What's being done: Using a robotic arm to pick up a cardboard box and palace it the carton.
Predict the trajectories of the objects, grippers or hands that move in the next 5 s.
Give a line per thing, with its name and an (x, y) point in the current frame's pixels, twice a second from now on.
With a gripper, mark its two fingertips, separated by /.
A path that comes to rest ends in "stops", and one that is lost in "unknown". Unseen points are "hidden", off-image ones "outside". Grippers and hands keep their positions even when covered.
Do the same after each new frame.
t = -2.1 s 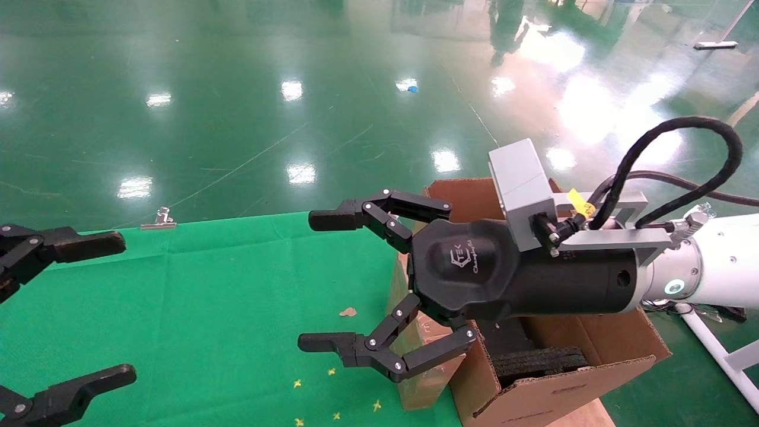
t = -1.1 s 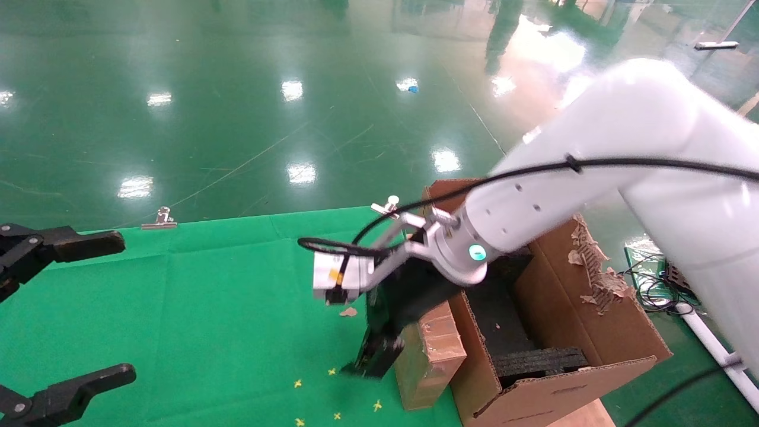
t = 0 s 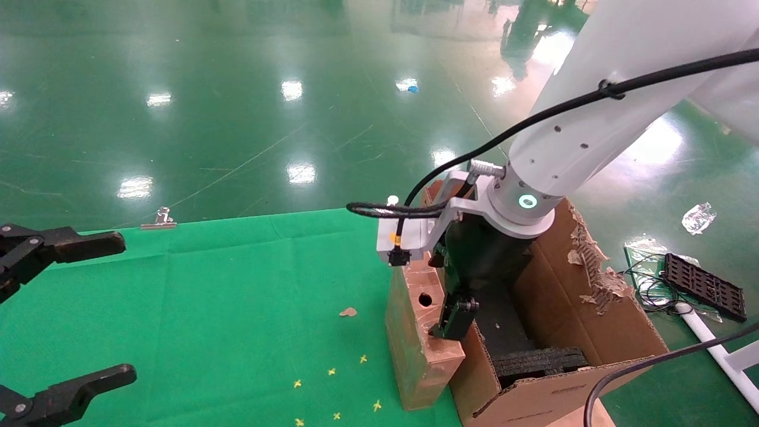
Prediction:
small taped cardboard box: (422, 329) (422, 329) (422, 329) (423, 329) (425, 327) (439, 263) (481, 116) (569, 218) (574, 270) (570, 286) (561, 295)
robot's left gripper: outside/(26, 299) outside/(26, 299) outside/(26, 299) outside/(27, 300) (42, 418)/(37, 306) (60, 385)/(55, 323) (65, 360)/(64, 342) (65, 355)/(65, 348) (65, 366)/(62, 338) (55, 397)/(50, 317) (36, 426)/(32, 302)
robot's right gripper: (429, 331)/(431, 278) (407, 319)/(438, 287) (403, 324)/(442, 305) (407, 328)/(444, 309) (412, 333)/(440, 318) (404, 269)/(415, 263) (487, 148)/(495, 145) (560, 220)/(568, 218) (571, 264)/(578, 263) (575, 290)/(582, 288) (560, 304)/(568, 303)

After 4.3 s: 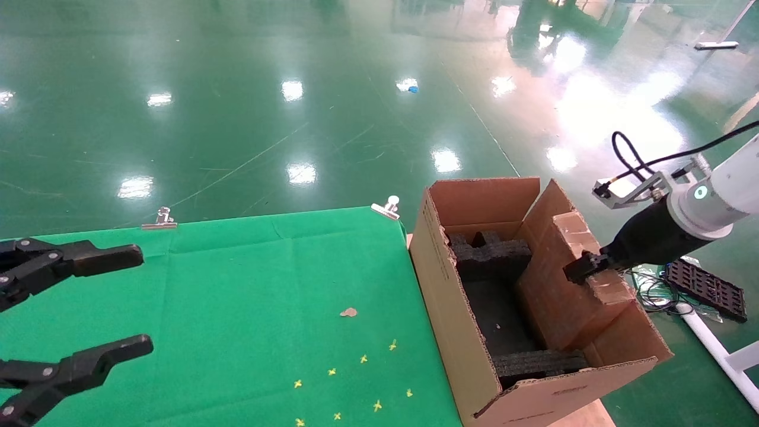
small taped cardboard box: (573, 282) (565, 293) (553, 299) (553, 296) (546, 307) (535, 321) stops
robot's left gripper: (60, 385)/(56, 324) (42, 419)/(37, 305) outside/(27, 300) stops
robot's right gripper: (575, 282)/(583, 281) (567, 301)/(574, 299) (552, 305)/(559, 303) (553, 300)/(562, 297) (554, 291)/(573, 284) (546, 208)/(578, 195) (539, 142)/(575, 126) (454, 173)/(481, 153) (380, 211)/(401, 181) (333, 256)/(348, 205) (316, 330)/(322, 241)

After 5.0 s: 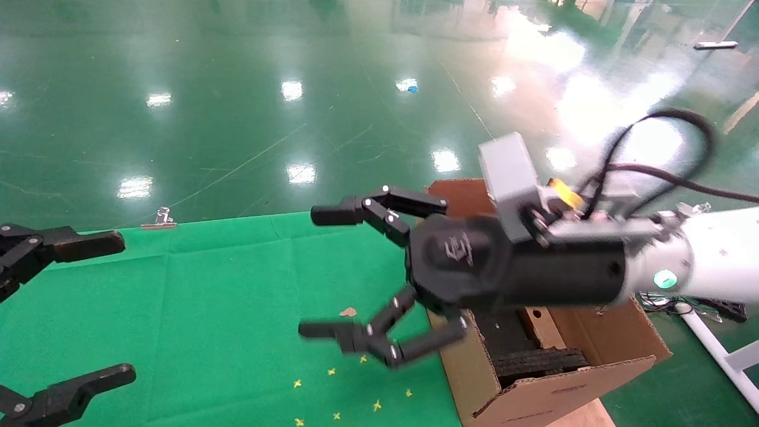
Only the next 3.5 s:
robot's right gripper: (316, 330)/(322, 241) (317, 357)/(319, 255) (317, 349)/(320, 251) stops

